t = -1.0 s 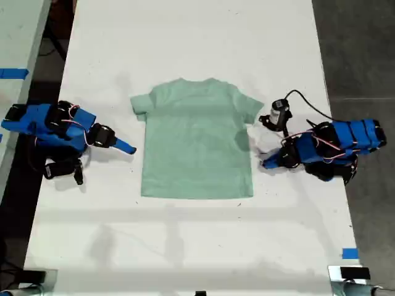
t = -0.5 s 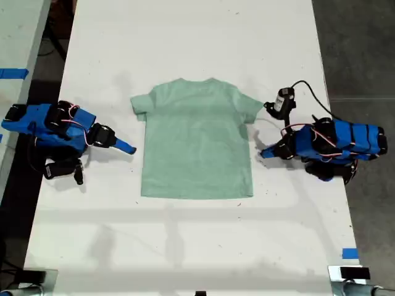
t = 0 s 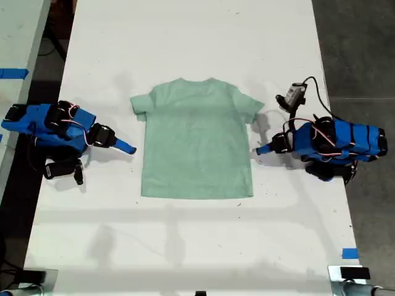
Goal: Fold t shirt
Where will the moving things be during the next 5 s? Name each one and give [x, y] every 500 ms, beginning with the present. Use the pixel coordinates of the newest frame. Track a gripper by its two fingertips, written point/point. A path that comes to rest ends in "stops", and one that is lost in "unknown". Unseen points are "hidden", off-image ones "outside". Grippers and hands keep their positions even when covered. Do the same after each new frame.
robot's right gripper: [262, 152]/[260, 152] [272, 117]/[264, 114] [272, 105]/[262, 100] [261, 107]/[258, 105] [244, 91]/[244, 91] [209, 113]/[209, 113] [205, 120]/[194, 121] [249, 101]/[243, 100] [266, 138]/[265, 138] [265, 142]/[264, 142] [265, 142]/[264, 142]

